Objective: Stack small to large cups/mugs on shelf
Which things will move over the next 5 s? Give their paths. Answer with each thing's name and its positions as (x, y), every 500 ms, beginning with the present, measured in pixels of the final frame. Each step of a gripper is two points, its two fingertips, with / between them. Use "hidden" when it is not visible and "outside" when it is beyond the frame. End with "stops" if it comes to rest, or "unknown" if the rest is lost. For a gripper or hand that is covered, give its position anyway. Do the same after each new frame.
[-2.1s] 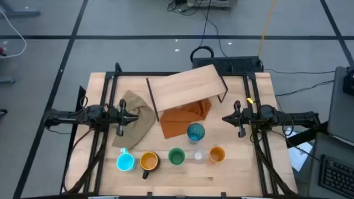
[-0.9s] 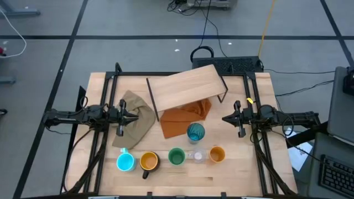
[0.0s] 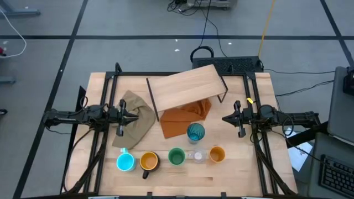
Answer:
robot's right gripper: (221, 120)/(221, 120) (221, 120)/(221, 120) (221, 120)/(221, 120) (221, 120)/(221, 120) (221, 120)/(221, 120) (221, 120)/(221, 120) (221, 119)/(221, 119) (221, 119)/(221, 119) (221, 122)/(221, 117) (224, 121)/(222, 113) (214, 119)/(213, 111)

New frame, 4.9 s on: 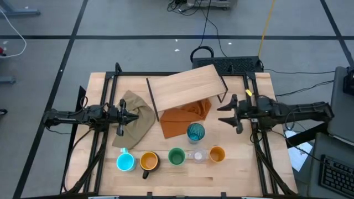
translucent teal tumbler: (195, 133) (195, 133) (195, 133) (195, 133) (195, 133) (195, 133) (195, 133) (195, 134) (195, 134) (194, 126) (192, 109)
robot's right gripper: (217, 119)/(216, 110) (207, 119)/(207, 111) (201, 124)/(201, 116) (198, 128)/(198, 120) (196, 129)/(196, 121) (195, 129)/(195, 121) (195, 129)/(195, 121) (195, 127)/(195, 123) (196, 126)/(196, 126) (195, 115)/(195, 115) (197, 98)/(197, 98)

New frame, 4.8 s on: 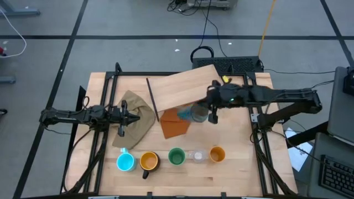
translucent teal tumbler: (193, 113) (190, 102) (194, 103) (198, 105) (202, 100) (205, 86) (209, 72) (210, 61) (209, 57) (209, 57) (209, 61)
robot's right gripper: (197, 102)/(197, 102) (197, 91)/(197, 91) (199, 82)/(199, 82) (204, 88)/(204, 88) (210, 95)/(210, 95) (211, 83)/(211, 83) (214, 63)/(214, 63) (219, 50)/(219, 50) (215, 49)/(215, 49) (216, 48)/(216, 48) (215, 52)/(215, 52)

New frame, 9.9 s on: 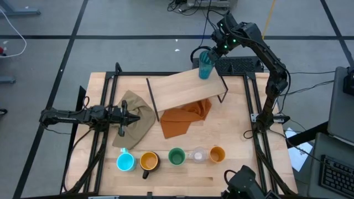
robot's left gripper: (140, 118)/(140, 119) (140, 118)/(140, 119) (140, 118)/(140, 119) (140, 118)/(140, 119) (140, 118)/(140, 119) (139, 115)/(138, 116) (138, 117)/(138, 118) (137, 117)/(137, 118) (137, 117)/(137, 118) (135, 115)/(135, 116) (134, 112)/(133, 115)
robot's right gripper: (211, 56)/(212, 55) (210, 57)/(212, 55) (210, 57)/(212, 55) (210, 52)/(212, 51) (212, 53)/(213, 50) (228, 74)/(228, 70) (223, 103)/(223, 100) (222, 119)/(221, 115) (218, 124)/(217, 120) stops

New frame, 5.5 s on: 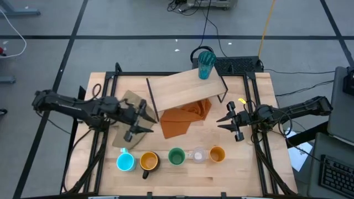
robot's left gripper: (158, 124)/(154, 132) (169, 132)/(166, 140) (174, 136)/(172, 143) (172, 144)/(172, 151) (174, 146)/(174, 153) (174, 146)/(174, 153) (175, 146)/(175, 153) stops

